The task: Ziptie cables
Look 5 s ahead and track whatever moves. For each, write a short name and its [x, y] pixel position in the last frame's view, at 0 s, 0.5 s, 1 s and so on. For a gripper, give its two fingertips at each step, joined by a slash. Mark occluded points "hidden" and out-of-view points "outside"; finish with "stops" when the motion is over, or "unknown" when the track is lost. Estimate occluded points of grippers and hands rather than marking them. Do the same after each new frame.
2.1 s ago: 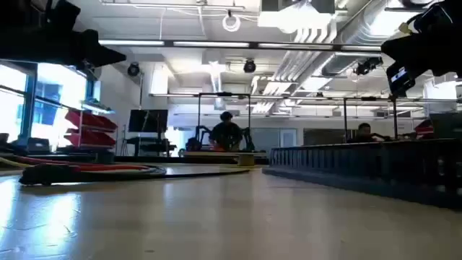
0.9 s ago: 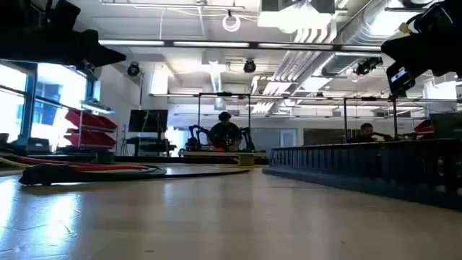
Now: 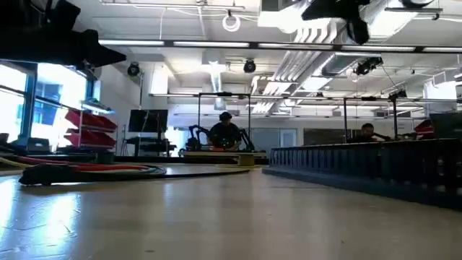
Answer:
black slotted wire duct: [368, 164] [368, 164] [368, 164] [358, 154] [341, 136] [287, 124] [246, 134] [228, 147] [221, 157] stops
right gripper: [302, 17]/[306, 18] [261, 69]/[282, 80] [268, 143]/[284, 144] [258, 143]/[267, 142] [232, 113]/[237, 114] [202, 93]/[207, 94] [181, 118]/[186, 119] [171, 117]/[181, 117] [179, 91]/[194, 92] [235, 94]/[264, 102] [244, 140]/[298, 145]

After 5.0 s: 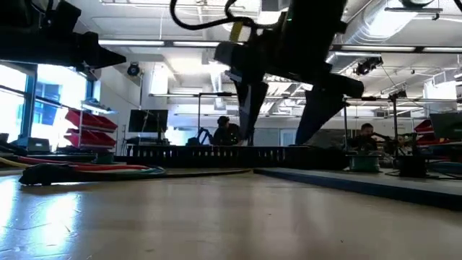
long flat black duct cover: [357, 184] [356, 184] [353, 183] [272, 206] [240, 216] [240, 216] [241, 216] [242, 196] [243, 162] [244, 128] [248, 118]
black zip tie: [143, 176] [143, 176] [143, 176] [137, 192] [137, 198] [140, 198] [144, 199] stops
multicoloured cable bundle: [79, 170] [79, 170] [79, 170] [70, 169] [66, 169] stops
left gripper: [126, 57]/[126, 60] [126, 57]/[126, 60] [126, 57]/[126, 60] [127, 60]/[126, 63] [127, 62]/[126, 65] [127, 63]/[127, 67] [128, 65]/[127, 68] stops
right gripper: [244, 140]/[298, 145] [278, 181]/[335, 175] [295, 181]/[332, 174] [250, 151]/[265, 150] [207, 146]/[225, 147] [164, 158]/[203, 158] [120, 169]/[182, 170] [124, 162]/[181, 163] [160, 143]/[193, 145] [195, 123]/[205, 127] [212, 120]/[213, 125]

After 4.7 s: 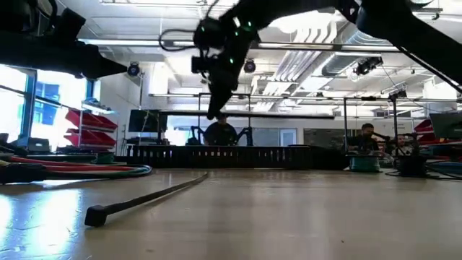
long flat black duct cover: [244, 114] [251, 121] [257, 129] [264, 136] [268, 144] [271, 150] stops
multicoloured cable bundle: [66, 169] [66, 169] [66, 169] [66, 169] [66, 169] [66, 169] [66, 169] [67, 169] [68, 169] [74, 149] [134, 77]
right gripper: [209, 116]/[210, 120] [214, 123]/[215, 128] [219, 131]/[220, 137] [224, 139]/[225, 145] [225, 130]/[224, 130] [218, 109]/[214, 106] [137, 84]/[142, 90] [23, 117]/[51, 133] [15, 150]/[23, 161] [28, 119]/[30, 125] outside

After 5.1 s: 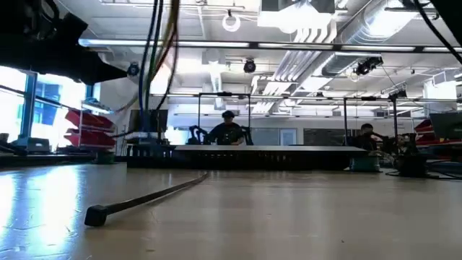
black zip tie: [146, 199] [146, 199] [146, 199] [154, 200] [176, 201] [201, 198] [226, 196] [241, 195] stops
multicoloured cable bundle: [149, 61] [79, 57] [72, 80] [144, 131] [175, 152] [172, 160] [168, 169] [166, 174] stops
right gripper: outside outside [71, 11]/[72, 9] [135, 55]/[124, 44] [214, 89]/[199, 67] [225, 69]/[217, 42] [236, 50]/[235, 18] [239, 41]/[242, 2] [230, 46]/[230, 1] outside outside

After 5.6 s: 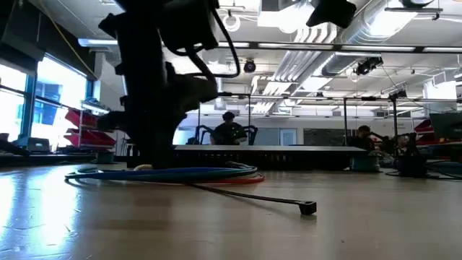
black zip tie: [241, 195] [218, 197] [195, 200] [173, 202] stops
left gripper: [163, 172]/[156, 173] [171, 164]/[165, 166] [179, 157]/[173, 158] [188, 149]/[182, 151] outside outside outside outside outside outside outside
right gripper: outside outside outside outside outside [172, 141]/[244, 163] [124, 172]/[182, 208] [135, 219]/[163, 243] [125, 165]/[137, 179] [129, 57]/[134, 70] [172, 143]/[192, 158]

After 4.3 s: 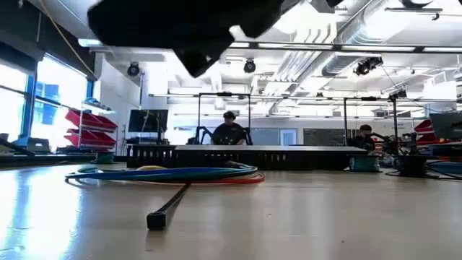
black zip tie: [173, 200] [173, 200] [173, 200] [159, 199] [148, 183] [142, 144] [121, 203] [121, 203] [110, 205] [100, 170] [124, 189]
right gripper: [91, 16]/[96, 32] [185, 119]/[192, 127] [152, 178]/[192, 204] [137, 201]/[158, 214] [132, 178]/[140, 186] [140, 87]/[147, 99] [178, 26]/[181, 37] [69, 178]/[84, 186] [56, 214]/[66, 222] [16, 146]/[25, 153] [137, 105]/[145, 116]

